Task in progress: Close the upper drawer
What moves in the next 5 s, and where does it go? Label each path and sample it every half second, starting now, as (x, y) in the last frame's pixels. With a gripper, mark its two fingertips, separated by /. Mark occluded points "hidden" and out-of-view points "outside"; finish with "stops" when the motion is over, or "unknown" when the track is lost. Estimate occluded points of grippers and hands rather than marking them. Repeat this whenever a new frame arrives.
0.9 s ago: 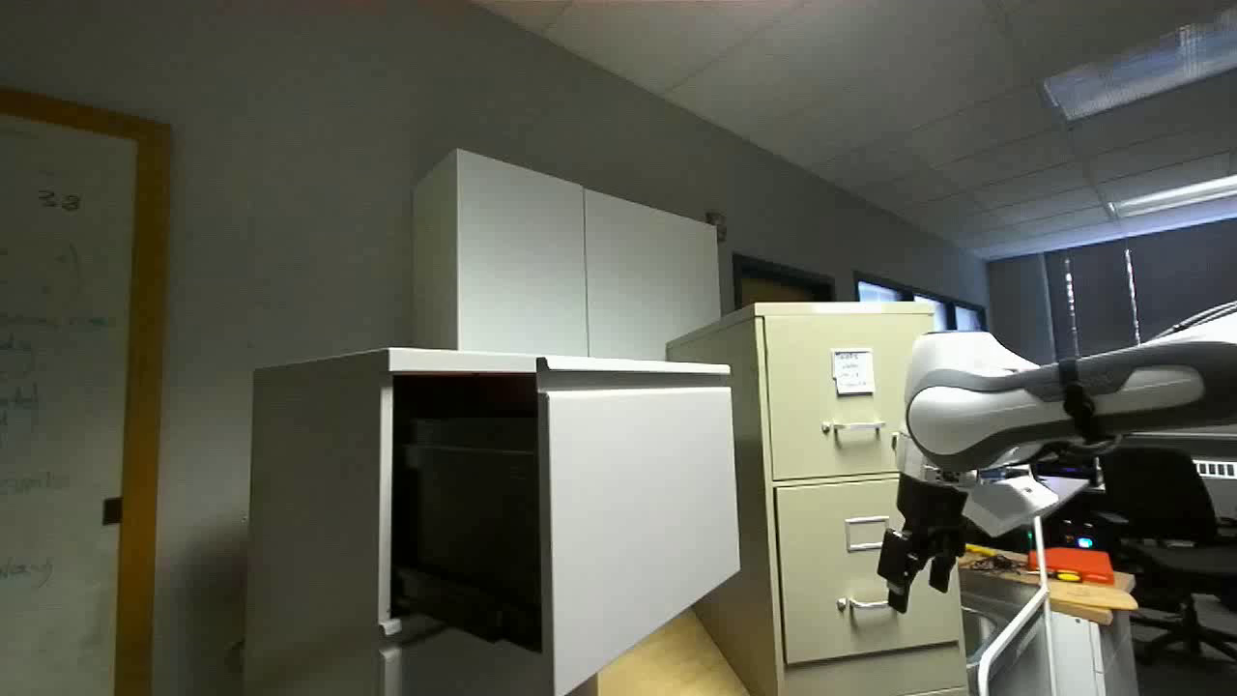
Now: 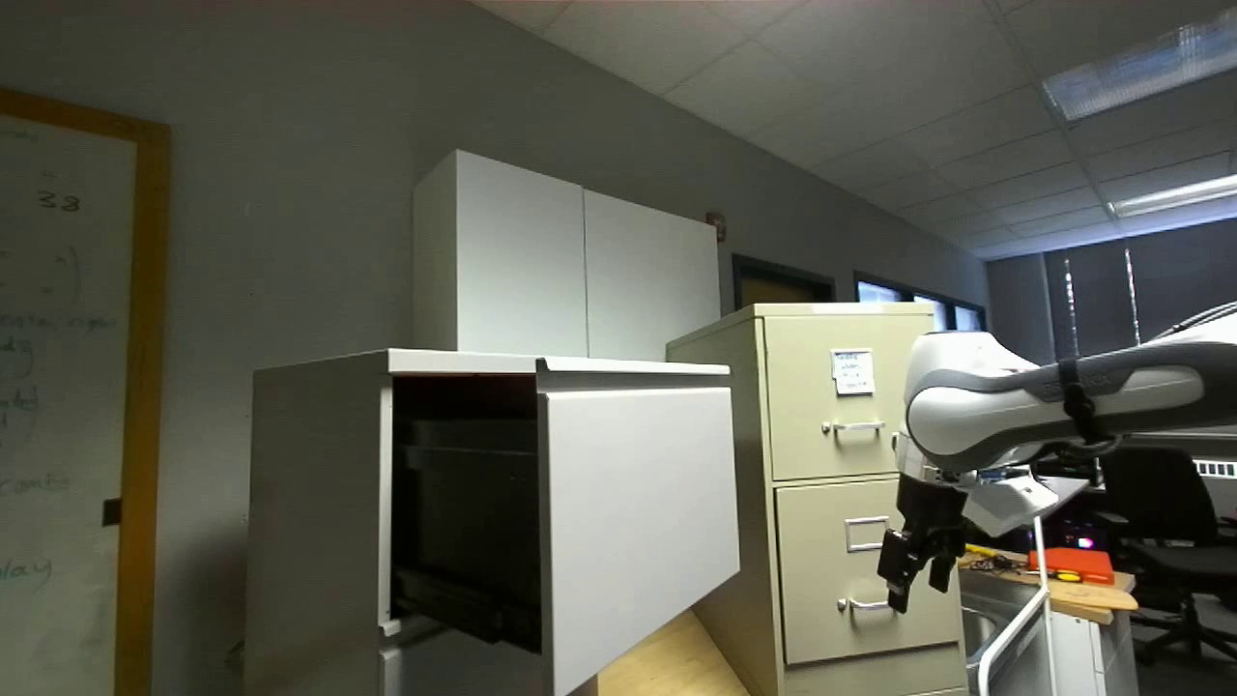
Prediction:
light gray cabinet drawer: (568, 501) (568, 501) (568, 501) (568, 501) (568, 501) (568, 501) (558, 500) (547, 498) (534, 497) (521, 495) (502, 491)
gripper: (938, 591)/(901, 611) (937, 591)/(900, 611) (918, 583)/(882, 605) (860, 552)/(833, 568) (791, 514)/(783, 517) (723, 483)/(723, 483) (661, 452)/(661, 452) (609, 464)/(609, 464) (551, 472)/(551, 472) (500, 432)/(499, 432) (464, 421)/(464, 421)

